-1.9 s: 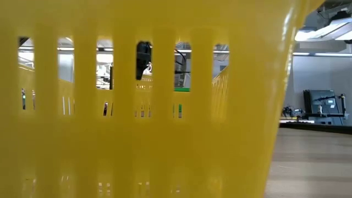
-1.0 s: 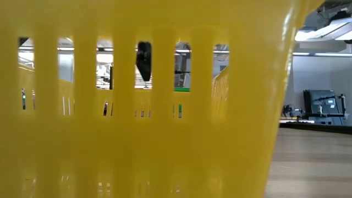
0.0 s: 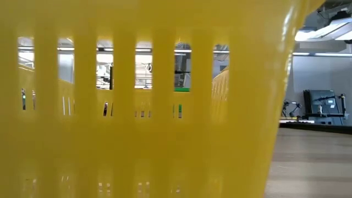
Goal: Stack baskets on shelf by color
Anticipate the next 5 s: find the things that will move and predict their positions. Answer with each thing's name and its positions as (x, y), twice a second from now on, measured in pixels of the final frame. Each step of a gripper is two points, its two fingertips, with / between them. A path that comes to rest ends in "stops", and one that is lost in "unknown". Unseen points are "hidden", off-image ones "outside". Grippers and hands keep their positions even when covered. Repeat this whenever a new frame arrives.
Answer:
yellow plastic basket: (135, 102) (135, 102) (135, 102) (135, 102) (135, 102) (135, 102) (135, 102) (135, 102) (128, 103) (107, 96) (190, 8)
left gripper: (91, 19)/(121, 21) (88, 29)/(121, 30) (110, 58)/(131, 57) (119, 61)/(142, 61) (127, 64)/(151, 63) (125, 64)/(149, 64) (120, 55)/(139, 53) (110, 69)/(131, 67) (102, 98)/(127, 96) (113, 107)/(126, 107) outside

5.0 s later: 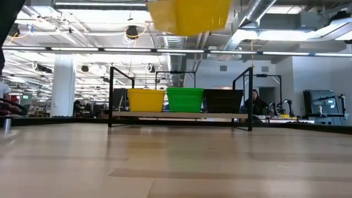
yellow plastic basket: (190, 8) (167, 40) (153, 62) (152, 72) (148, 80) (146, 83) (146, 85) (146, 84) (145, 91) (144, 97) (144, 97)
left gripper: outside outside (143, 54)/(145, 54) (141, 64)/(144, 64) (137, 71)/(140, 71) (138, 75)/(140, 75) (138, 77)/(140, 77) (137, 77)/(140, 77) (137, 84)/(139, 84) (137, 87)/(141, 87) (140, 70)/(143, 70)

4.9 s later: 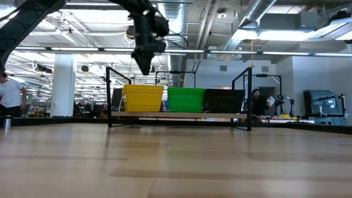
left gripper: (144, 75)/(147, 75) (121, 50)/(125, 51) (99, 26)/(102, 27) (66, 17)/(70, 17) (30, 21)/(35, 21) (18, 18)/(23, 17) (18, 23)/(22, 22) (17, 28)/(22, 27) (18, 28)/(23, 27) (21, 27)/(26, 26) (23, 26)/(28, 26)
right gripper: outside outside outside outside outside (164, 27)/(168, 28) (156, 55)/(159, 55) (147, 82)/(150, 83) (146, 91)/(149, 92) (150, 95)/(154, 96) (156, 98)/(159, 98)

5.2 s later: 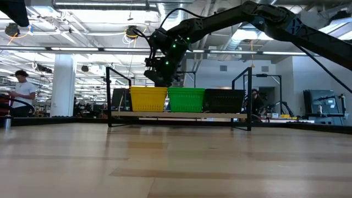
left gripper: (23, 26)/(29, 26) (29, 25)/(34, 24) (42, 20)/(45, 18) (48, 23)/(50, 21) (53, 27)/(55, 25) (57, 32)/(59, 29) (60, 34)/(62, 31) (63, 35)/(65, 32) (65, 36)/(67, 33) (64, 36)/(66, 33) (59, 34)/(61, 31)
right gripper: (157, 98)/(161, 98) (146, 74)/(149, 74) outside outside outside outside outside outside outside outside outside

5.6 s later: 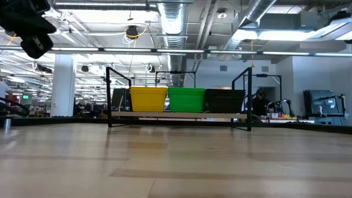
left gripper: (54, 32)/(56, 29) (46, 28)/(49, 25) (40, 24)/(43, 20) (41, 20)/(44, 17) (42, 17)/(45, 14) (42, 15)/(45, 12) (35, 13)/(39, 11) (29, 11)/(33, 9) (29, 12)/(33, 10) (29, 14)/(32, 12) (25, 12)/(29, 10)
right gripper: outside outside (276, 7)/(280, 7) outside outside outside outside outside (217, 14)/(219, 16) (194, 47)/(197, 48) (164, 65)/(167, 66)

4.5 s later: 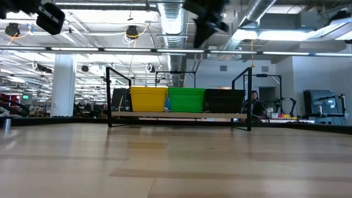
right gripper: (194, 47)/(197, 48) (164, 65)/(167, 66) (150, 77)/(153, 78) (160, 80)/(163, 81) (165, 84)/(168, 85) (163, 84)/(166, 85) (162, 85)/(164, 86) (161, 89)/(163, 90) (147, 71)/(150, 72) (159, 75)/(162, 76) (177, 84)/(180, 84)

